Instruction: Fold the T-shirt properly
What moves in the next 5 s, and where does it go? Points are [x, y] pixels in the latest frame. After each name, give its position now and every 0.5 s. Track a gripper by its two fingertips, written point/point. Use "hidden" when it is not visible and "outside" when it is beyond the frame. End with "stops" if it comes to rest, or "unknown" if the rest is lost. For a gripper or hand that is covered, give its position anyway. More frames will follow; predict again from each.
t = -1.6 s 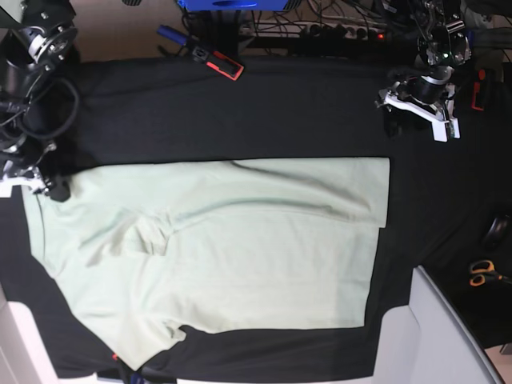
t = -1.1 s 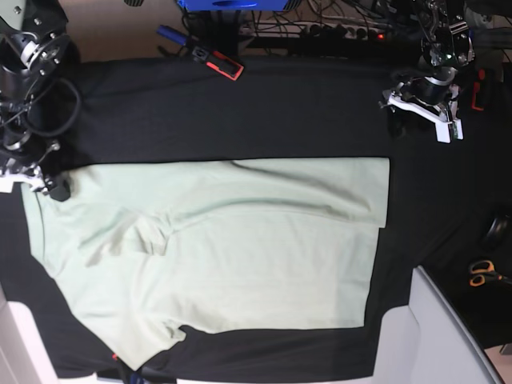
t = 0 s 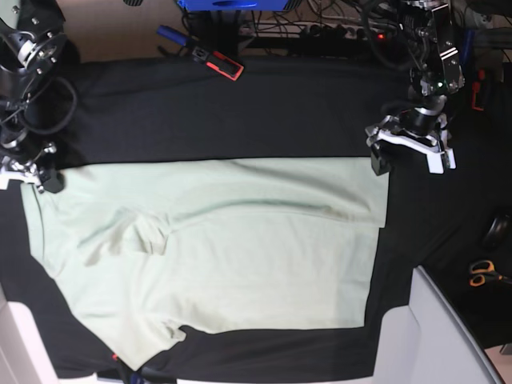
pale green T-shirt: [206, 247] [206, 247] [206, 247] [206, 247] [206, 247] [208, 240] [210, 222] [212, 201] [213, 195] [214, 192] [214, 190]
robot's left gripper: [409, 156]/[377, 165] [386, 148]/[356, 162] [380, 165]/[351, 180] [372, 169]/[352, 181] [359, 169]/[358, 170] [360, 154]/[359, 154] [383, 127]/[382, 128] [386, 110]/[385, 110] [390, 107]/[389, 107] stops
robot's right gripper: [61, 189]/[61, 188] [61, 189]/[61, 188] [61, 189]/[61, 188] [61, 188]/[61, 188] [61, 188]/[61, 188] [60, 182]/[59, 181] [52, 157]/[52, 157] [53, 132]/[53, 131] [55, 124]/[55, 123] [60, 119]/[59, 118] [61, 109]/[61, 109]

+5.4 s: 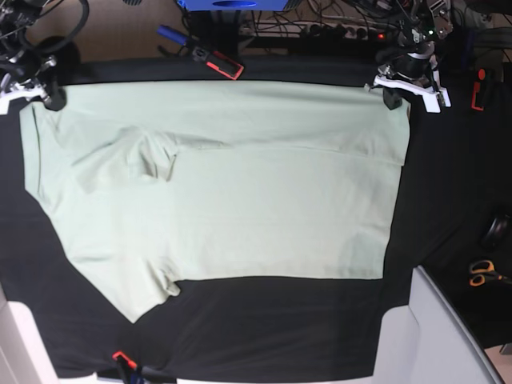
robot's left gripper: [390, 99]/[389, 100] [391, 98]/[390, 99] [396, 95]/[386, 100] [449, 65]/[439, 73] [430, 138]/[430, 138] [385, 131]/[384, 131] [412, 166]/[412, 166] [419, 169]/[419, 169] [452, 161]/[452, 161] [451, 163]/[451, 163] [443, 166]/[443, 166]
robot's right gripper: [62, 103]/[61, 102] [63, 101]/[63, 100] [66, 101]/[65, 99] [52, 86]/[40, 68] [68, 138]/[64, 137] [117, 131]/[116, 131] [48, 193]/[48, 193] [57, 228]/[52, 225] [54, 235]/[25, 215] [76, 237]/[50, 220] [73, 230]/[56, 219]

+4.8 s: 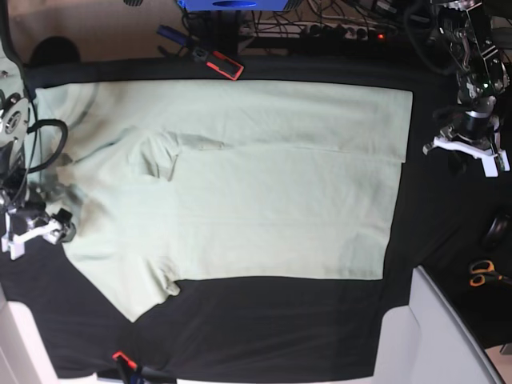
pale green T-shirt: [215, 186] [215, 186] [215, 186] [215, 186] [215, 186] [215, 186] [215, 186] [214, 185] [213, 183] [212, 177] [210, 170]
robot's left gripper: [451, 168]/[451, 168] [443, 175]/[443, 175] [448, 189]/[428, 201] [424, 214]/[395, 222] [403, 228]/[374, 240] [382, 239]/[353, 252] [363, 241]/[354, 245] [360, 241]/[359, 241] [371, 228]/[369, 228] [384, 214]/[382, 214] [392, 197]/[391, 198]
robot's right gripper: [74, 233]/[52, 219] [73, 229]/[58, 219] [70, 219]/[69, 219] [71, 219]/[70, 219] [70, 219]/[69, 219] [68, 221]/[67, 220] [68, 221]/[67, 220] [60, 233]/[59, 233] [59, 231]/[58, 230] [59, 219]/[58, 219] [64, 210]/[63, 210]

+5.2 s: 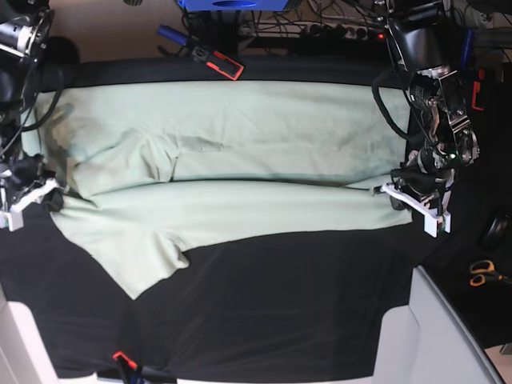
robot's left gripper: [395, 200]/[394, 200] [396, 183]/[394, 183] [417, 187]/[392, 192] [437, 200]/[412, 206] [452, 190]/[428, 199] [451, 191]/[427, 200] [444, 183]/[421, 191] [436, 201]/[409, 214] [412, 198]/[387, 213] [402, 202]/[377, 218] [393, 200]/[387, 204]
robot's right gripper: [62, 207]/[61, 207] [62, 192]/[62, 192] [68, 217]/[42, 214] [79, 240]/[53, 233] [81, 228]/[57, 217] [94, 226]/[68, 218] [88, 218]/[82, 217] [87, 216]/[86, 216] [87, 216]/[86, 216] [92, 217]/[91, 217] [92, 217]/[91, 217]

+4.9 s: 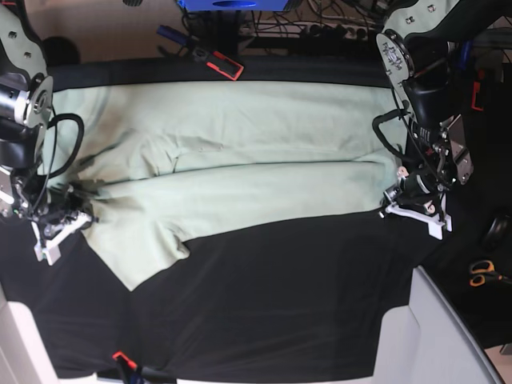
pale green T-shirt: [208, 160] [209, 160] [210, 161] [214, 169] [218, 178] [220, 180] [219, 180] [215, 172] [212, 162] [211, 155] [210, 151]
robot's left gripper: [395, 200]/[384, 207] [389, 204]/[388, 205] [399, 227]/[398, 228] [398, 251]/[397, 251] [404, 272]/[403, 273] [401, 296]/[400, 296] [403, 285]/[402, 286] [412, 254]/[411, 254] [409, 217]/[408, 218] [411, 199]/[409, 199] [406, 175]/[404, 175]
robot's right gripper: [92, 217]/[91, 217] [92, 218]/[91, 218] [91, 224]/[90, 224] [87, 241]/[86, 241] [78, 267]/[76, 267] [77, 273]/[75, 273] [64, 264]/[63, 264] [67, 249]/[66, 249] [64, 229]/[63, 229] [62, 210]/[60, 210] [63, 184]/[62, 184]

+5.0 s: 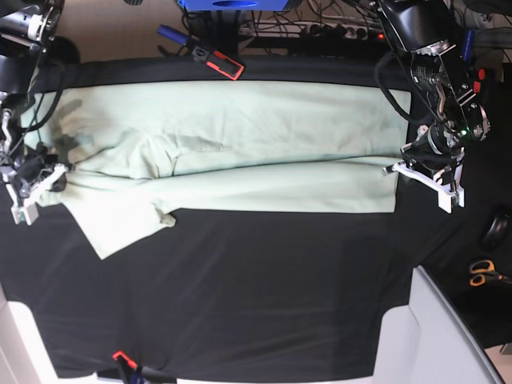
robot's left gripper: [406, 175]/[404, 175] [399, 166]/[397, 167] [399, 169]/[372, 174] [467, 182]/[427, 197] [467, 160]/[427, 173] [471, 156]/[432, 170] [471, 157]/[432, 171] stops
robot's right gripper: [63, 184]/[62, 184] [69, 178]/[68, 178] [77, 182]/[51, 181] [82, 244]/[52, 244] [103, 236]/[75, 232] [113, 238]/[83, 234] [108, 235]/[108, 235] [110, 221]/[109, 221] [116, 194]/[115, 194] [129, 161]/[128, 162] [144, 140]/[143, 140]

